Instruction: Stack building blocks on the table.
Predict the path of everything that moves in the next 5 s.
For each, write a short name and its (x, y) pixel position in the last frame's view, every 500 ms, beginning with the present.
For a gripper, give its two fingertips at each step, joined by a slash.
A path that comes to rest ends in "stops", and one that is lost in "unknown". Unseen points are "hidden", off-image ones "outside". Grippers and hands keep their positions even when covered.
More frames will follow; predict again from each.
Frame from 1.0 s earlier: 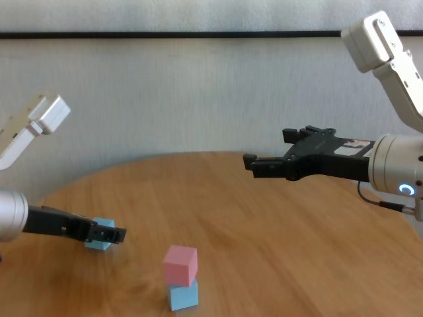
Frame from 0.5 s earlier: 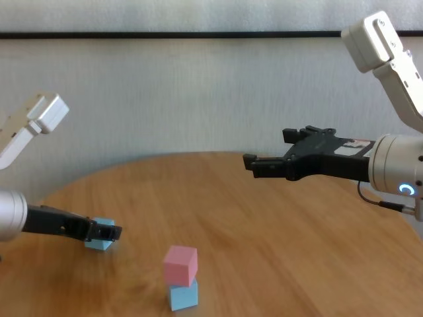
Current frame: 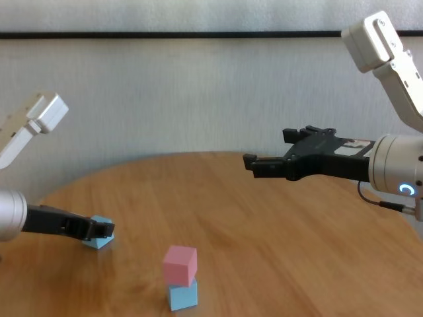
light blue cube: (98, 232) (97, 224) (113, 214) (132, 212) (147, 223) (158, 229) (170, 235) (175, 240) (174, 242) (178, 242) (182, 244)
robot's left gripper: (98, 222)/(115, 228) (102, 214)/(116, 220) (118, 200)/(130, 207) (138, 195)/(148, 205) (159, 206)/(167, 218) (171, 212)/(179, 225) (185, 218)/(192, 232) (189, 224)/(196, 239) (190, 225)/(196, 240) (194, 226)/(200, 241) (197, 227)/(203, 243)

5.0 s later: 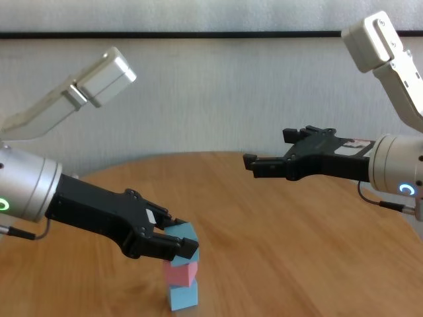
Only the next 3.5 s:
robot's left gripper: (197, 227)/(203, 243) (196, 223)/(205, 246) (196, 212)/(210, 246) (188, 184)/(207, 214) (154, 156)/(181, 179) (127, 156)/(158, 177) (113, 154)/(146, 175) (110, 153)/(144, 174)

